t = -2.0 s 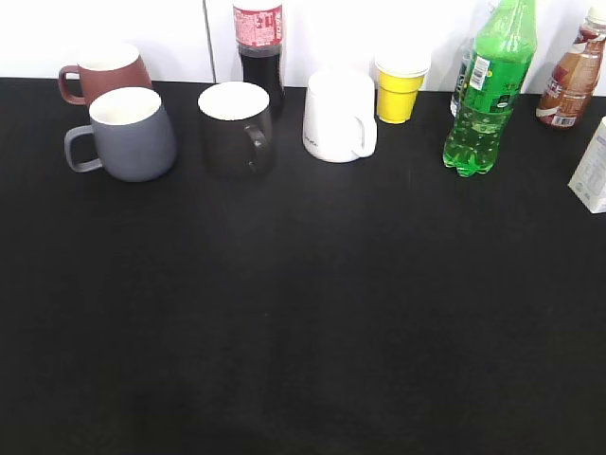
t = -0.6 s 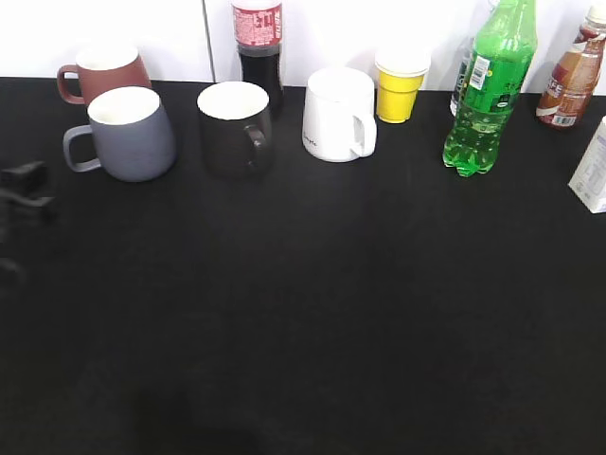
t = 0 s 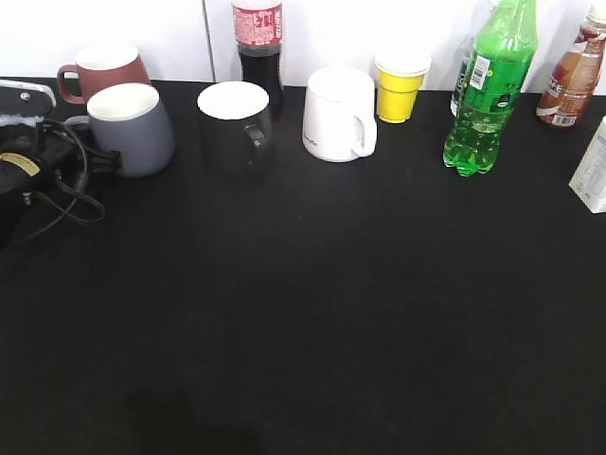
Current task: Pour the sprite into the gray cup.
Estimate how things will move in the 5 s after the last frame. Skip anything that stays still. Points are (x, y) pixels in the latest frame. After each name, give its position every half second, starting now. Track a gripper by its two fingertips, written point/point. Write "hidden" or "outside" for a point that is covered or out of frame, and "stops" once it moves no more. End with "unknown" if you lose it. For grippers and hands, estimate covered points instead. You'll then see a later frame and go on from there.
gray mug: (126, 130) (97, 122) (116, 167) (120, 170) (123, 175) (133, 197) (144, 218) (152, 236) (169, 248) (169, 244) (169, 243)
green Sprite bottle: (490, 83) (490, 83) (490, 83) (490, 83) (490, 83) (411, 94) (331, 104) (280, 111) (269, 107) (273, 104) (274, 85)
robot's left gripper: (82, 132)/(96, 133) (46, 109)/(54, 110) (74, 132)/(81, 135) (80, 135)/(87, 138) (83, 140)/(89, 143) (83, 141)/(90, 144) (103, 158)/(109, 161) (128, 181)/(133, 186) (147, 192)/(151, 197) (147, 185)/(152, 190) (148, 184)/(153, 189)
robot's right gripper: outside outside outside (540, 78)/(598, 77) (456, 115)/(515, 117) (453, 110)/(488, 109) (324, 124)/(341, 85) (320, 112)/(325, 69) (313, 88)/(313, 45) (320, 79)/(318, 36) (319, 70)/(317, 27)

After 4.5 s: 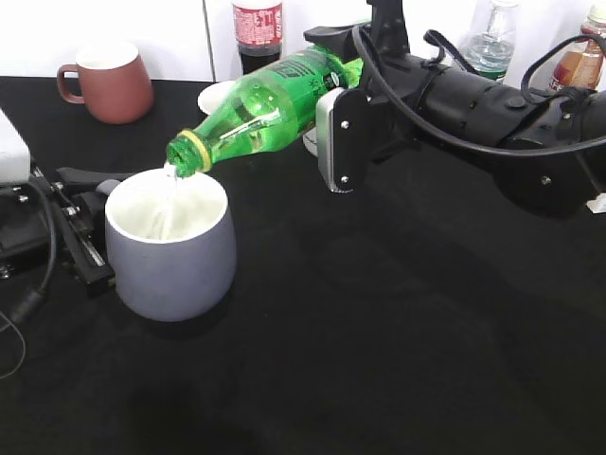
gray mug: (169, 244) (169, 243) (169, 242) (154, 187) (139, 129) (145, 127) stops
green Sprite bottle: (273, 105) (274, 85) (275, 66) (364, 52) (461, 55) (483, 38) (482, 66) (477, 81) stops
robot's left gripper: (147, 185)/(152, 190) (148, 184)/(153, 189) (148, 184)/(153, 189) (62, 128)/(69, 130) (98, 120)/(104, 121) (71, 143)/(93, 146) (52, 127)/(77, 133) (52, 127)/(77, 133) (27, 153)/(60, 157) outside outside
robot's right gripper: (320, 79)/(318, 37) (319, 71)/(317, 28) (314, 78)/(320, 33) (324, 67)/(358, 55) (411, 76)/(447, 71) (430, 57)/(468, 53) (460, 92)/(494, 92) (435, 108)/(478, 106) (465, 150)/(518, 146) outside outside

